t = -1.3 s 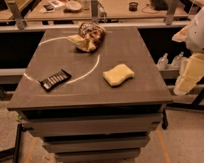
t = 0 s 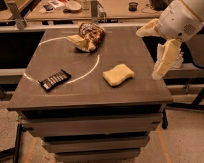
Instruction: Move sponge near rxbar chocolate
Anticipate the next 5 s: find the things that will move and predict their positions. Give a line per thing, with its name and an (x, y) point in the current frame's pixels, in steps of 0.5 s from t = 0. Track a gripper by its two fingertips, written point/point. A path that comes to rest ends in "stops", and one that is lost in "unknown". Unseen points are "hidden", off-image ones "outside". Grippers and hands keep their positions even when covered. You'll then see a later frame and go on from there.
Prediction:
yellow sponge: (118, 75) (118, 75) (118, 75) (118, 75) (118, 75) (118, 74) (117, 73) (117, 72) (106, 66) (104, 66) (95, 66)
robot gripper: (137, 33)/(156, 78) (130, 36)/(148, 76) (120, 42)/(138, 78) (110, 51)/(129, 81) (106, 57)/(126, 86) (105, 65)/(120, 85) (106, 68)/(115, 83) (107, 69)/(115, 82) (96, 63)/(103, 76) (94, 62)/(101, 75) (85, 62)/(92, 75)

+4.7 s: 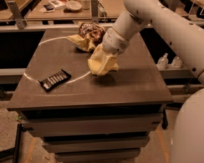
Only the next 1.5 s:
yellow sponge: (103, 65) (91, 66) (80, 66) (70, 66)
robot gripper: (93, 62)/(100, 75) (81, 62)/(88, 75) (69, 62)/(77, 75) (60, 62)/(67, 75)

